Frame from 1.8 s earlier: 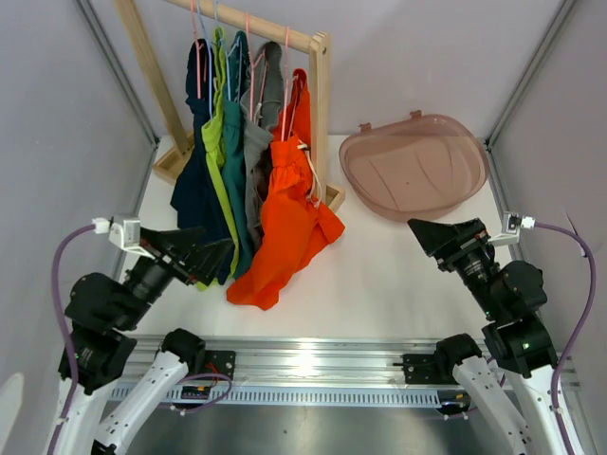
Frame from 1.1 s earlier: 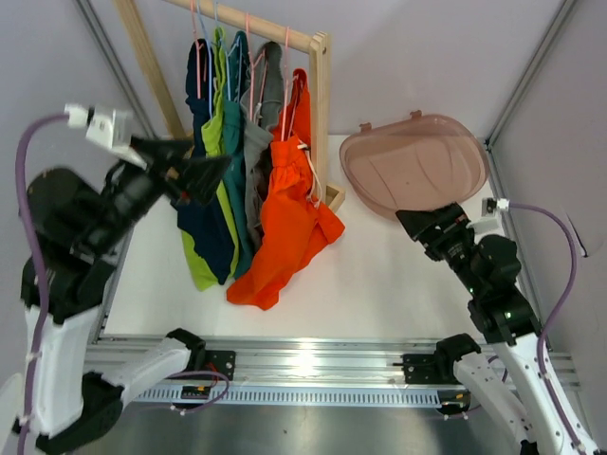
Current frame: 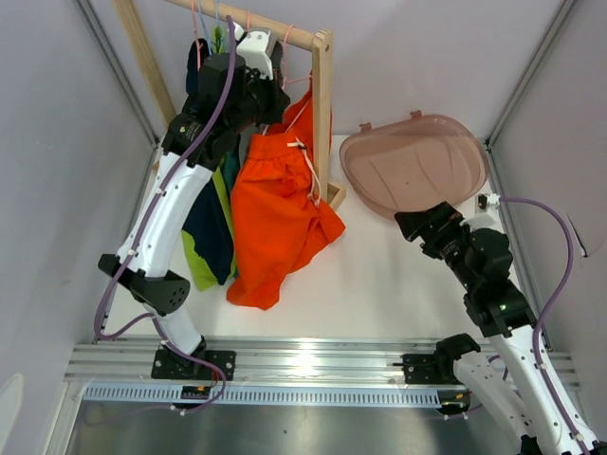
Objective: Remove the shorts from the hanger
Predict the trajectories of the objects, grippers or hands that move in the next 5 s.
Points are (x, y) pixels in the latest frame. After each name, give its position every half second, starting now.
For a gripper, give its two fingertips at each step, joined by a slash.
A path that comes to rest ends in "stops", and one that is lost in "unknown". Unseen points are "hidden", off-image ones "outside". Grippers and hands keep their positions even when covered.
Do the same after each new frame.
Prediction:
orange shorts: (280, 207) (257, 208) (221, 207) (237, 208) (252, 208) (250, 205) (254, 202) (260, 217) (273, 239) (296, 261) (409, 225)
grey shorts: (259, 142) (258, 154) (256, 163) (254, 163) (252, 163) stops
teal shorts: (235, 156) (229, 160) hidden hidden (226, 171) (226, 171) (225, 172) stops
wooden clothes rack: (244, 107) (241, 120) (240, 128) stops
pink wire hanger: (285, 102) (255, 98) (199, 95) (212, 99) (224, 102) (222, 100) (219, 102) (213, 111) (200, 160) (183, 206) (188, 202)
pink wire hanger: (255, 83) (248, 91) (244, 99) stops
blue wire hanger: (229, 66) (225, 74) (223, 80) (223, 81) (224, 81) (224, 81) (224, 80) (226, 77) (229, 72) (230, 66) (230, 66)
robot's left gripper: (288, 100)/(288, 100) (267, 98)/(267, 98) (201, 111)/(201, 111) (220, 108)/(220, 108) (227, 106)/(227, 106) (225, 104)/(225, 104) (225, 105)/(225, 105) (210, 90)/(210, 90) (222, 145)/(222, 145) (185, 187)/(185, 187) (200, 188)/(200, 188)
robot's right gripper: (397, 214)/(418, 227) (405, 208)/(427, 218) (396, 187)/(417, 181) (227, 209)/(268, 187) (174, 260)/(219, 231) (204, 240)/(224, 230) (205, 252)/(205, 252) (219, 325)/(219, 325) (240, 290)/(240, 290) (339, 222)/(339, 222) (413, 136)/(413, 136)

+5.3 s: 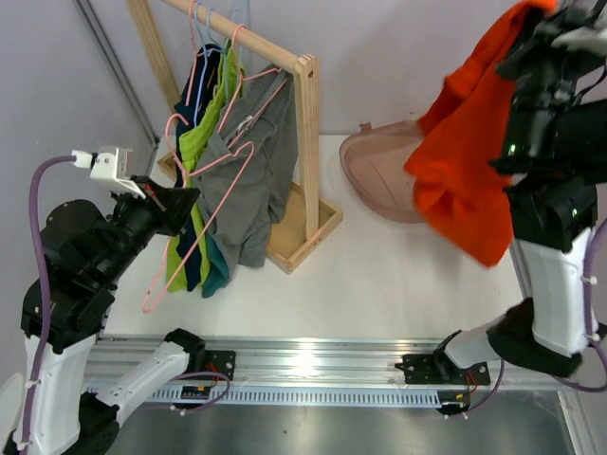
orange shorts: (477, 142) (441, 123) (418, 172) stops
pink wire hanger: (191, 204) (193, 201) (206, 167) (250, 143) (276, 128) (293, 128) (297, 129) (297, 131) (293, 135) stops
robot's left gripper: (199, 188)/(199, 188) (199, 184)/(199, 184) (215, 154)/(215, 154) (262, 128)/(262, 128) (291, 114)/(291, 114) (254, 107)/(274, 113) (237, 84)/(255, 87) (243, 94)/(256, 95) (219, 90)/(249, 94) (225, 93)/(254, 96) (246, 100)/(246, 100)
robot's right gripper: (531, 3)/(531, 3) (445, 18)/(445, 18) (407, 121)/(442, 126) (437, 157)/(474, 170) (430, 188)/(465, 201) (429, 199)/(462, 213) (429, 210)/(462, 223) (430, 211)/(463, 225) (425, 216)/(458, 229) stops

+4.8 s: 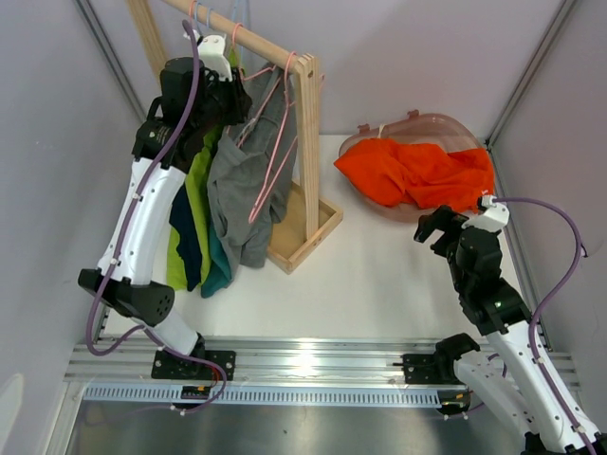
grey shorts: (250, 166) (246, 166) (241, 169) (239, 170) (239, 171) (235, 188) (241, 210) (244, 213) (259, 235) (268, 237) (331, 208)
teal shorts: (226, 176) (226, 176) (226, 176) (226, 176) hidden (243, 201) (248, 208) stops
pink wire hanger: (246, 102) (234, 87) (219, 83) (218, 85) (211, 91) (204, 111) (192, 124) (188, 160) (201, 203) (206, 167) (219, 124)
blue wire hanger: (230, 66) (230, 66) (229, 66) (226, 73) (226, 76) (226, 84) (224, 89) stops
robot's left gripper: (241, 100)/(250, 101) (237, 87)/(237, 87) (221, 88)/(221, 88) (220, 91)/(220, 91) (216, 101)/(216, 101) (213, 120)/(213, 120) (204, 114)/(204, 114) (206, 150)/(206, 150) (215, 200)/(215, 200) (201, 168)/(201, 168) (234, 113)/(234, 113)
robot's right gripper: (422, 217)/(454, 230) (365, 211)/(398, 208) (198, 203)/(241, 176) (171, 217)/(214, 192) (202, 220)/(202, 220) (203, 272)/(203, 272) (208, 301)/(208, 301) (210, 285)/(210, 285) (240, 226)/(241, 226) (236, 323)/(236, 323) (362, 153)/(362, 153)

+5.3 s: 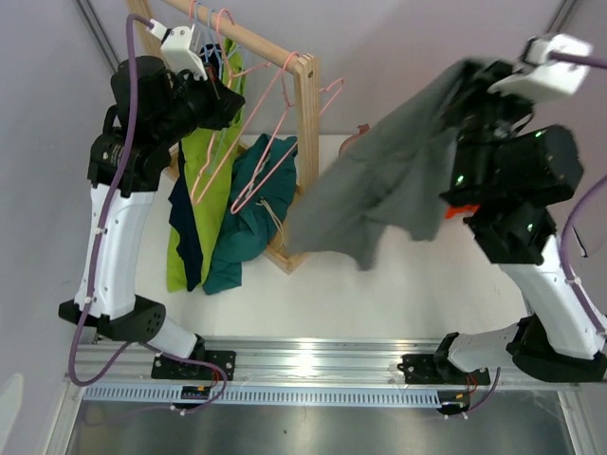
grey shorts: (398, 175) (434, 148) (416, 155) (410, 172) stops
pink wire hanger: (230, 102) (244, 102) (249, 106) (255, 109) (262, 114) (260, 113) (255, 111) (254, 111) (271, 118) (290, 134) (293, 132)
blue wire hanger: (223, 90) (223, 90) (223, 90) (223, 90) (223, 90) (223, 90) (223, 90) (236, 93) (262, 102) (273, 123) (271, 120)
robot's left gripper: (243, 99)/(243, 99) (260, 97)/(260, 97) (263, 105)/(263, 105) (249, 113)/(278, 118) (186, 91)/(225, 94) (201, 100)/(231, 99) (208, 99)/(237, 98) (238, 103)/(238, 103) (267, 118)/(270, 119) (243, 122)/(277, 132) (195, 101)/(237, 104)
robot's right gripper: (471, 64)/(471, 65) (440, 19)/(441, 19) (406, 92)/(441, 101) (393, 157)/(427, 167) (372, 192)/(406, 197) (362, 209)/(397, 213) (367, 212)/(403, 216) (373, 217)/(409, 221) (375, 220)/(410, 225) (364, 225)/(399, 227) (281, 217)/(323, 201)

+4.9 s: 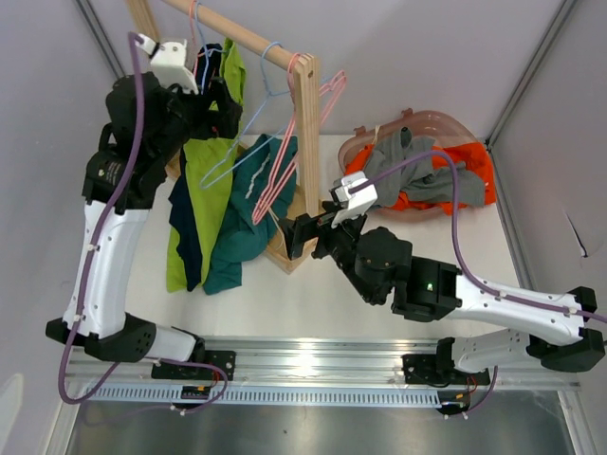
lime green shorts: (206, 169) (206, 169) (206, 169) (210, 164) (201, 158) (199, 152) (196, 153) (196, 152) (211, 189) (232, 225) (236, 233)
navy shorts: (193, 171) (193, 171) (193, 171) (193, 171) (189, 173) (190, 174) (194, 173) (194, 173) (196, 171) (204, 169) (206, 167)
blue wire hanger: (204, 76) (204, 76) (204, 76) (206, 74) (182, 75) (173, 80) (165, 98) (163, 102) (167, 121) (192, 168) (192, 217)
robot's left gripper: (198, 104)/(240, 107) (188, 90)/(229, 89) (198, 92)/(230, 88) (219, 87)/(219, 87) (186, 82)/(186, 82) (185, 91)/(185, 91) (179, 115)/(179, 115) (175, 121)/(175, 121) (175, 119)/(175, 119) (200, 170)/(200, 170) (201, 209)/(201, 209)
robot's right gripper: (282, 217)/(323, 201) (304, 227)/(344, 213) (327, 229)/(367, 219) (338, 233)/(377, 224) (291, 226)/(333, 211) (154, 245)/(202, 217) (148, 255)/(194, 231) (183, 240)/(188, 238) (217, 315)/(217, 315) (254, 302)/(254, 302) (263, 241)/(263, 241)

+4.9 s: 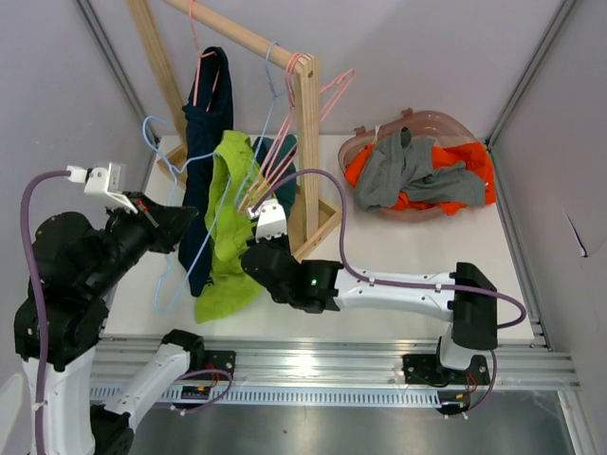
teal shorts: (258, 207) (259, 207) (261, 208) (264, 222) (267, 228) (267, 228) (267, 228) (267, 228) (267, 228) (271, 226) (272, 226)
lime green shorts: (232, 232) (249, 237) (284, 251) (338, 215) (385, 161) (401, 162) (406, 166) stops
navy shorts: (206, 167) (208, 168) (217, 173) (218, 173) (211, 168) (211, 165) stops
pink wire hanger: (293, 129) (292, 130) (293, 133) (292, 132) (293, 126) (293, 125) (289, 129) (300, 112) (313, 62) (316, 62) (309, 65)
blue wire hanger: (272, 125) (275, 122) (273, 121) (267, 117) (264, 109) (271, 105) (308, 95) (289, 118) (289, 81) (303, 110) (292, 113)
blue wire hanger: (186, 207) (211, 249) (191, 251) (186, 218) (188, 191) (209, 160) (254, 142) (254, 140) (258, 114) (277, 113) (278, 112)
robot's left gripper: (196, 207)/(196, 207) (219, 247)/(219, 247) (192, 268)/(192, 268) (177, 226)/(177, 226) (187, 199)/(187, 199) (211, 167)/(211, 167) (256, 147)/(256, 147) (255, 141)/(255, 141) (261, 116)/(261, 116) (277, 122)/(277, 122) (253, 164)/(277, 173)
robot's right gripper: (262, 236)/(262, 236) (288, 246)/(288, 246) (348, 245)/(348, 245) (393, 179)/(393, 179) (443, 28)/(443, 28) (445, 77)/(445, 77) (442, 122)/(471, 138) (433, 148)/(462, 165) (423, 161)/(451, 177) (423, 174)/(450, 191) (419, 185)/(446, 202)

